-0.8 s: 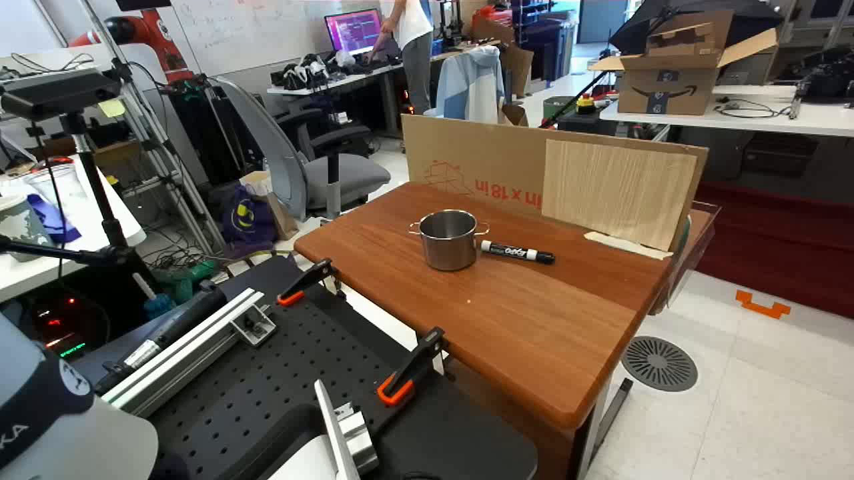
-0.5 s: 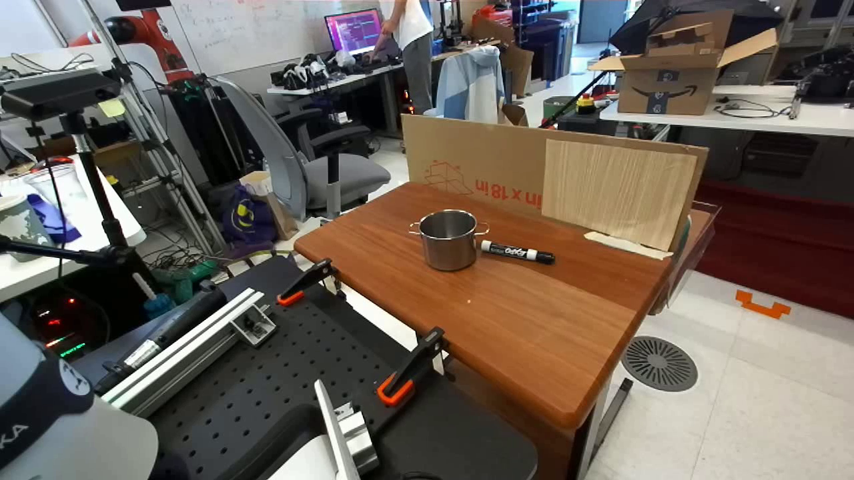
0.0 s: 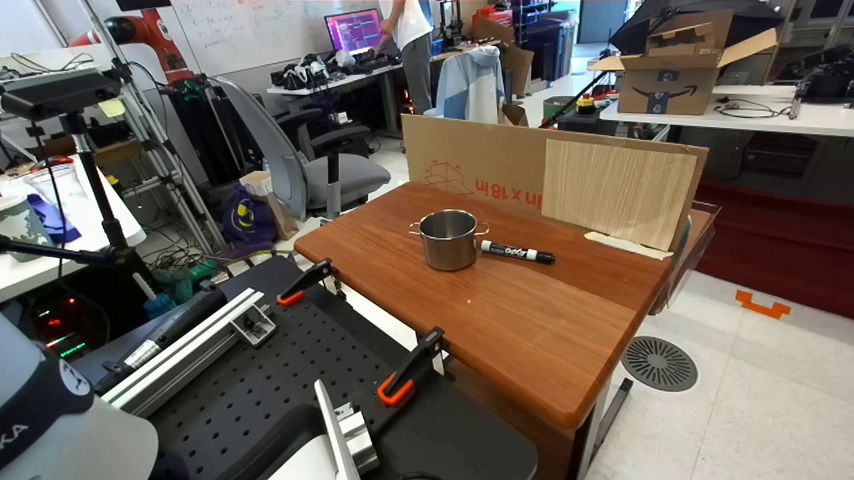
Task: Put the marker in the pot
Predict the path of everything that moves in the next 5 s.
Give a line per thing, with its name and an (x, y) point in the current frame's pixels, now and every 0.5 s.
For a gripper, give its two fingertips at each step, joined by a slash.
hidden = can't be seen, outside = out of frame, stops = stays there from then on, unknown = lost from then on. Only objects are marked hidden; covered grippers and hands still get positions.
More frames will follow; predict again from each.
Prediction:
gripper: outside outside outside (547, 41)/(536, 22) (552, 132)/(559, 104) (531, 195)/(546, 165) (521, 252)/(538, 222) (536, 264)/(551, 234) (543, 267)/(556, 238) (545, 267)/(551, 253) (552, 254)/(554, 248)

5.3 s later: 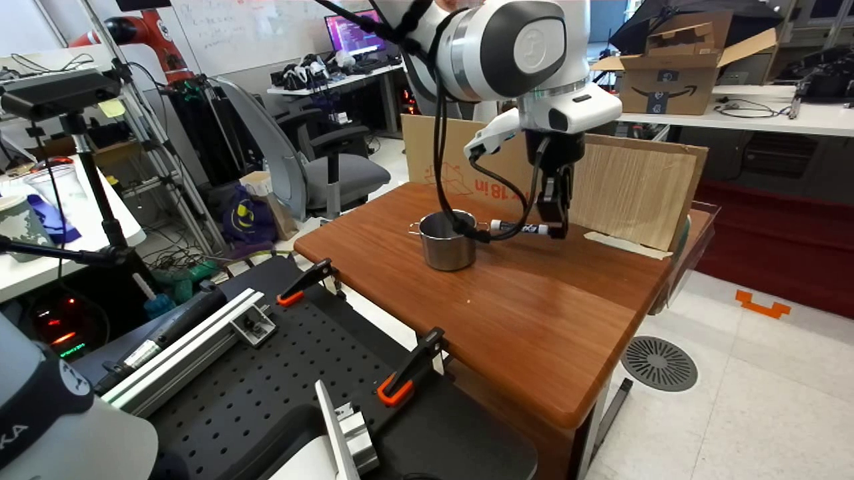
black Expo marker: (527, 228) (547, 192) (540, 168) (513, 179) (484, 194) (460, 208) (456, 215) (465, 216) (466, 216) (464, 224) (455, 231)
gripper: (560, 237)/(562, 231) (581, 192)/(581, 187) (580, 154)/(578, 151) (538, 150)/(535, 148) (500, 173)/(498, 171) (491, 194)/(489, 192) (487, 199)/(485, 196) (499, 197)/(497, 195) (497, 198)/(495, 196) (497, 211)/(495, 207) (500, 211)/(494, 198)

